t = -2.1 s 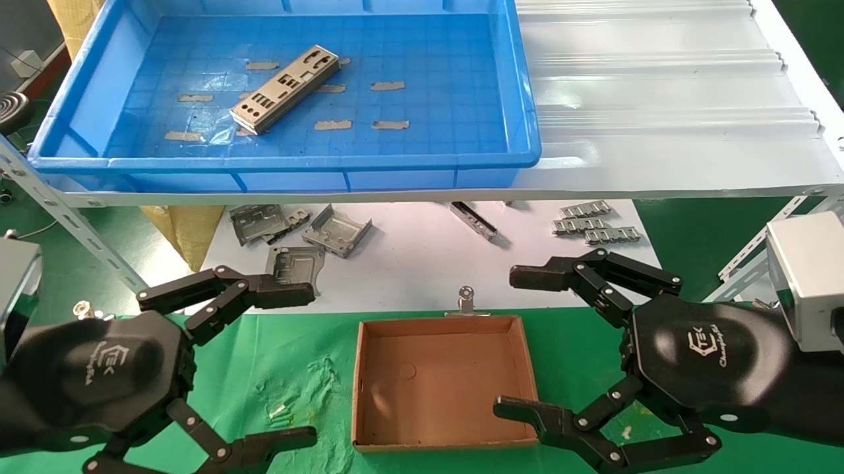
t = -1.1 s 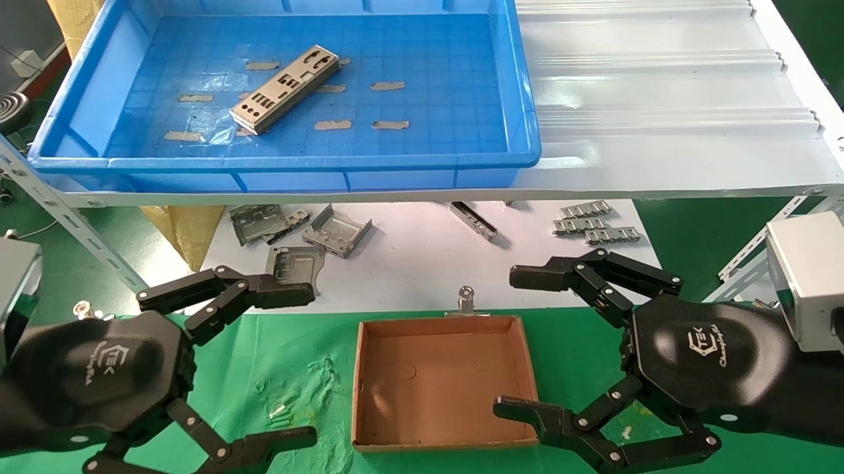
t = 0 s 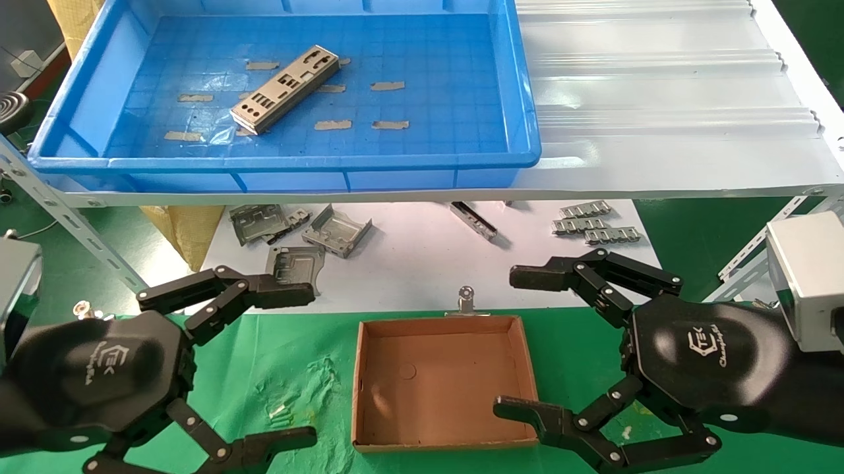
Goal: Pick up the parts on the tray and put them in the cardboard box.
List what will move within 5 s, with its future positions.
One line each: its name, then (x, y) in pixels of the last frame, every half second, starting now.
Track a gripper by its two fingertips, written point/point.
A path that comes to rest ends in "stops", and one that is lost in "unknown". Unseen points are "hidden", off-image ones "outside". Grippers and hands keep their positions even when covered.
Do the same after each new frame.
robot's left gripper: (305, 423)/(305, 308) (305, 423)/(305, 308) (305, 423)/(305, 308) (305, 423)/(305, 308) (305, 423)/(305, 308) (305, 423)/(305, 308) (305, 423)/(305, 308) (305, 419)/(304, 306) (311, 265)/(296, 183) (329, 111)/(298, 58) (318, 87)/(281, 48)
robot's right gripper: (503, 409)/(509, 278) (503, 409)/(509, 278) (503, 409)/(509, 278) (503, 409)/(509, 278) (499, 404)/(506, 281) (488, 381)/(494, 295) (480, 351)/(483, 318) (480, 337)/(481, 330) stops

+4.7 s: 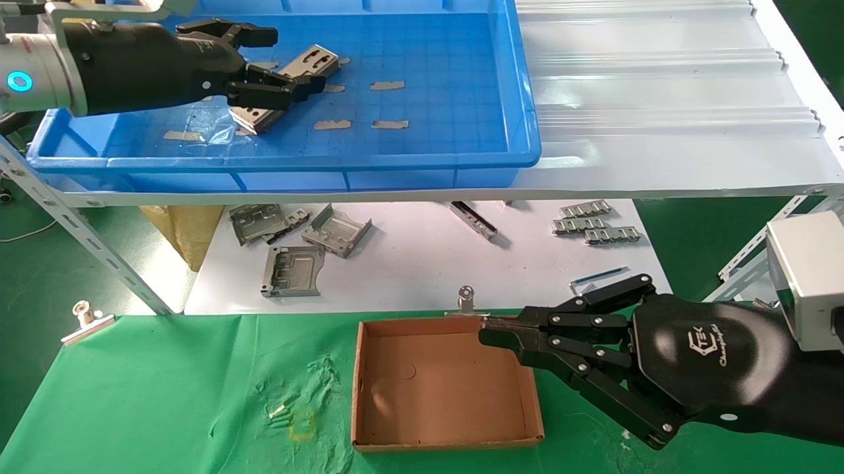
metal I/O shield plate: (285, 88) (285, 88) (285, 88) (285, 88) (283, 86) (283, 86) (285, 88) (282, 87) (281, 72) (305, 73) (365, 153)
robot's left gripper: (323, 89)/(287, 44) (316, 92)/(278, 54) (315, 91)/(277, 57) (312, 90)/(282, 64) (306, 81)/(289, 66) (306, 81)/(291, 67) (306, 84)/(289, 68) (305, 86)/(286, 68) (303, 73)/(287, 59) (319, 55)/(305, 38) (380, 134)/(374, 107)
robot's right gripper: (480, 337)/(480, 330) (480, 343)/(482, 324) (483, 366)/(488, 305) (495, 397)/(502, 285) (502, 409)/(509, 278) stops

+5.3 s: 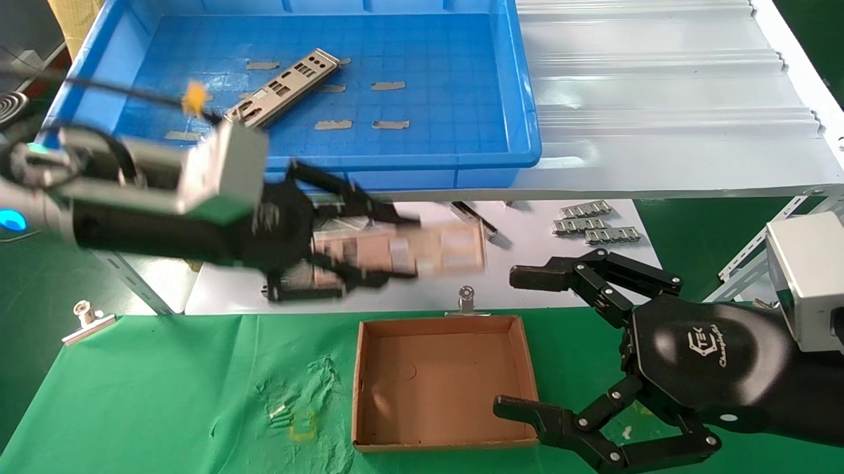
metal I/O shield plate: (396, 252) (428, 343) (434, 350) stops
robot's left gripper: (406, 247)/(406, 217) (441, 364)/(444, 338) (451, 363)/(452, 339) (455, 365)/(455, 328) (442, 360)/(434, 304) (435, 355)/(425, 293) (412, 337)/(397, 272) (374, 334)/(360, 262) (332, 368)/(323, 276) (302, 434)/(303, 315) (303, 430)/(303, 313)

